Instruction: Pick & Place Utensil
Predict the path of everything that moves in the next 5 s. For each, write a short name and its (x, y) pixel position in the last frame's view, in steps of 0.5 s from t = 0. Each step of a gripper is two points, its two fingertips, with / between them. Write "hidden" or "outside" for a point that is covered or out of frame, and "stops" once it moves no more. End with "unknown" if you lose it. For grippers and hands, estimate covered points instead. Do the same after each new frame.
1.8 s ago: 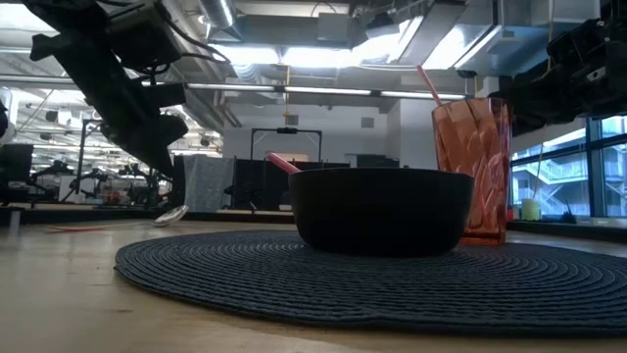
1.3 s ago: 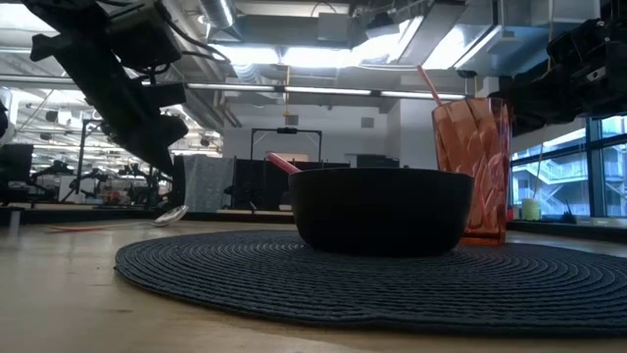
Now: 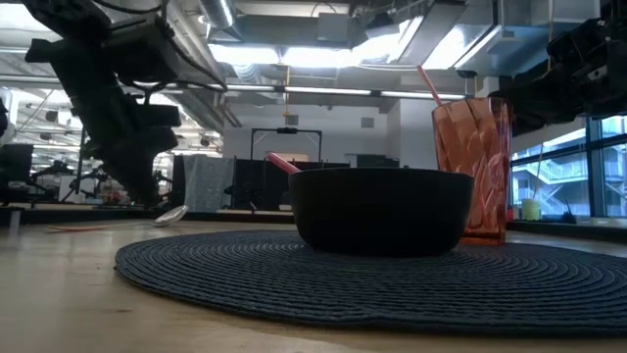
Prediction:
orange-handled metal spoon: (125, 223) (125, 223) (125, 223) (125, 223) (125, 223) (126, 223) (127, 223) (139, 202) (164, 159) (175, 156) (190, 140)
robot's left gripper: (153, 204)/(153, 204) (142, 185)/(142, 185) (133, 184)/(134, 185) (134, 197)/(139, 205) (129, 210)/(139, 215) (134, 227)/(143, 230) (134, 237)/(137, 239) (148, 216)/(148, 217) (186, 156)/(186, 156) (188, 160)/(188, 160) (220, 140)/(220, 140)

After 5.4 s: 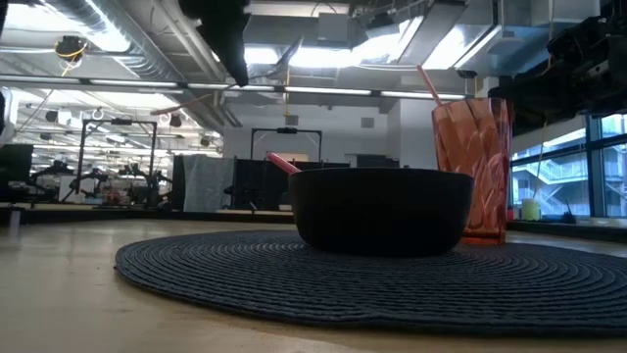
orange-handled metal spoon: (231, 85) (207, 82) (228, 63) (259, 53) (322, 83) (360, 116) (383, 143) (385, 154) (382, 166) (379, 174) (375, 184)
robot's left gripper: (245, 87)/(245, 87) (225, 83)/(225, 83) (222, 80)/(222, 80) (305, 40)/(306, 40) (326, 80)/(326, 80) (359, 121)/(359, 121) (377, 134)/(377, 134) (376, 146)/(376, 146) (374, 153)/(374, 154) (371, 164)/(371, 164) (374, 164)/(366, 167)

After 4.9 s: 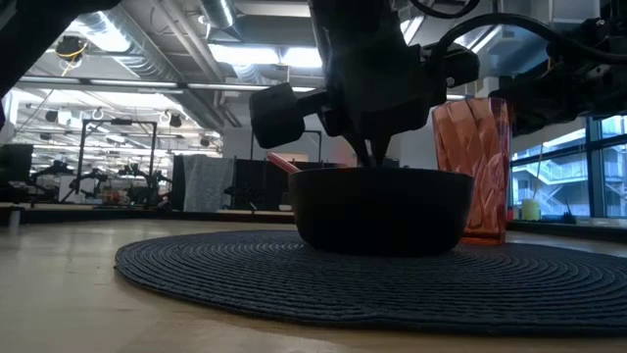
robot's left gripper: (374, 164)/(367, 167) (351, 70)/(350, 71) outside (228, 40)/(228, 40) (177, 24)/(177, 24) (163, 57)/(162, 57) (161, 63)/(161, 63) (163, 68)/(163, 68) stops
robot's right gripper: (491, 100)/(490, 101) (491, 100)/(490, 101) (490, 97)/(490, 97) (490, 92)/(490, 92) (508, 60)/(508, 60) (509, 62)/(509, 62) (503, 83)/(503, 83) stops

